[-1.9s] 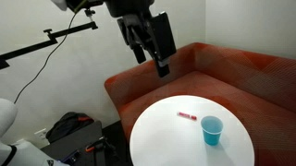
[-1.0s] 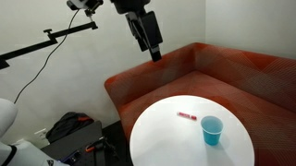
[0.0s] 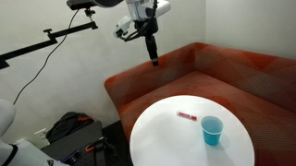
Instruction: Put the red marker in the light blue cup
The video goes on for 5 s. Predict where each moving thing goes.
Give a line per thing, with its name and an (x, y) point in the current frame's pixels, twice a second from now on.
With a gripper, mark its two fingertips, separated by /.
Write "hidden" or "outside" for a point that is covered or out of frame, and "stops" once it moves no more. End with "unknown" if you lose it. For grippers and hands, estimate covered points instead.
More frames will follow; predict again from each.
gripper: (157, 65)/(154, 55) (157, 66)/(155, 56) (156, 79)/(158, 68) (158, 90)/(161, 79) (159, 98)/(162, 87) (162, 104)/(167, 93) (169, 109)/(175, 98) (179, 113)/(184, 102) (184, 114)/(188, 103) (184, 117)/(188, 106) (187, 115)/(188, 111)

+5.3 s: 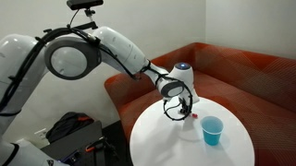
red marker: (188, 114) (181, 105) (173, 95) (169, 91) (169, 91) (178, 98) (194, 107) (200, 117) (203, 121) (212, 119) (215, 118)
gripper: (187, 115)/(188, 112) (185, 109)/(185, 106) (172, 97)/(173, 94) (167, 92)/(169, 90) (168, 93)/(170, 91) (172, 96)/(175, 95) (191, 107)/(195, 106) (199, 118)/(204, 117) (203, 128)/(208, 126) (214, 123)/(219, 121) (215, 118)/(219, 116)

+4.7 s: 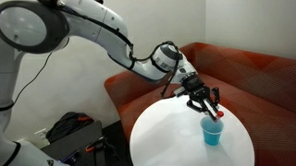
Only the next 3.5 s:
red marker: (216, 118) (214, 119) (214, 123) (214, 127) (213, 131) (213, 129) stops
gripper: (216, 120)/(220, 117) (214, 120)/(218, 117) (213, 126)/(217, 124) (213, 129)/(217, 127) (212, 129)/(218, 126) (208, 126)/(223, 118) (208, 119)/(225, 108) (203, 118)/(223, 107)

